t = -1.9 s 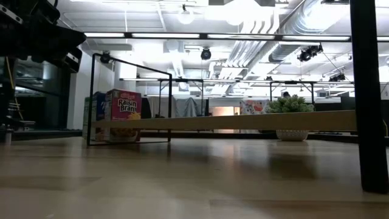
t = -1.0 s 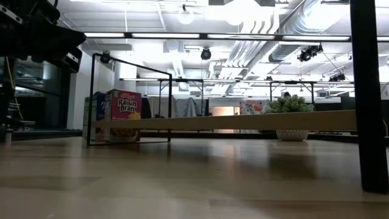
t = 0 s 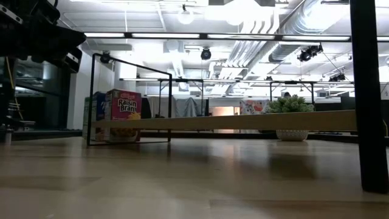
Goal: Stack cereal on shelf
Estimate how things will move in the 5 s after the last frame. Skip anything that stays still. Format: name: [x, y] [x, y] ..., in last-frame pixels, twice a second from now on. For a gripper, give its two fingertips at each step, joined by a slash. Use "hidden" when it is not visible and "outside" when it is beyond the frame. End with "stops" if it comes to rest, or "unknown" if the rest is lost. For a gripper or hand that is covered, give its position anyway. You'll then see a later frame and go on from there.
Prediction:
purple Raisin Bran box: hidden hidden hidden hidden hidden hidden [284, 2] [271, 30] [290, 49] [314, 66] [316, 72]
right gripper: outside outside outside outside outside outside outside [261, 14]/[272, 20] [281, 31]/[290, 36] [303, 51]/[311, 54] [304, 58]/[313, 60]

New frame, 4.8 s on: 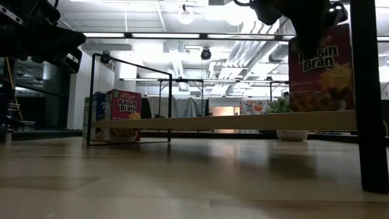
purple Raisin Bran box: [322, 72] [310, 71] stops
left gripper: [86, 38]/[84, 35] [86, 40]/[84, 37] [86, 40]/[84, 37] [86, 40]/[84, 37] [86, 40]/[84, 37] [86, 40]/[84, 37] [85, 29]/[82, 27] [83, 11]/[79, 10] [91, 5]/[88, 4] [110, 28]/[104, 33] [120, 57]/[110, 66]
right gripper: [309, 58]/[317, 60] [298, 57]/[308, 60] [298, 57]/[308, 60] [296, 44]/[306, 42] [294, 33]/[305, 28] outside outside outside outside outside outside

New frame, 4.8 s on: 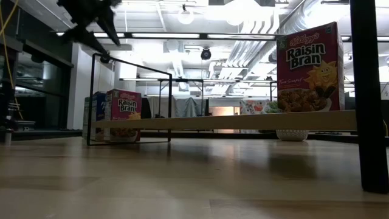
left gripper: [119, 46]/[109, 57] [122, 75]/[111, 81] [120, 85]/[110, 88] [117, 91]/[108, 91] [116, 94]/[107, 93] [115, 95]/[107, 93] [115, 94]/[107, 93] [115, 93]/[106, 93] [115, 94]/[104, 94] [113, 101]/[104, 100] [111, 100]/[106, 100]

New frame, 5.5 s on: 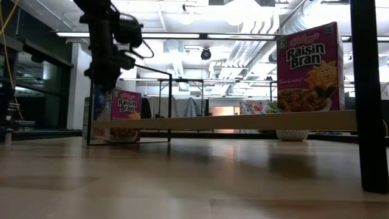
blue Frosted Flakes box: [108, 108] [131, 38] [151, 4] [164, 30] [169, 55] [169, 62] [169, 70] stops
left gripper: [111, 97]/[107, 97] outside outside [162, 31]/[179, 33] [161, 36]/[179, 38] [161, 44]/[178, 46] [160, 52]/[178, 54] [153, 55]/[181, 56] [160, 33]/[188, 39] [170, 17]/[187, 24] [146, 25]/[154, 22]

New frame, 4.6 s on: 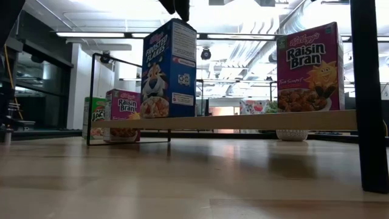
green Apple Jacks box: [97, 118] [97, 118] [97, 118] [97, 118] [97, 118] [97, 118] [97, 118] [97, 118] [97, 118] [102, 106] [131, 33]
left gripper: [171, 14]/[186, 21] [139, 28]/[146, 23] [100, 82]/[91, 82] [101, 90]/[92, 89] [102, 97]/[93, 95] [103, 99]/[93, 99] [105, 102]/[92, 102] [103, 114]/[95, 113] [102, 119]/[97, 117] [104, 106]/[100, 105] [132, 34]/[127, 34]

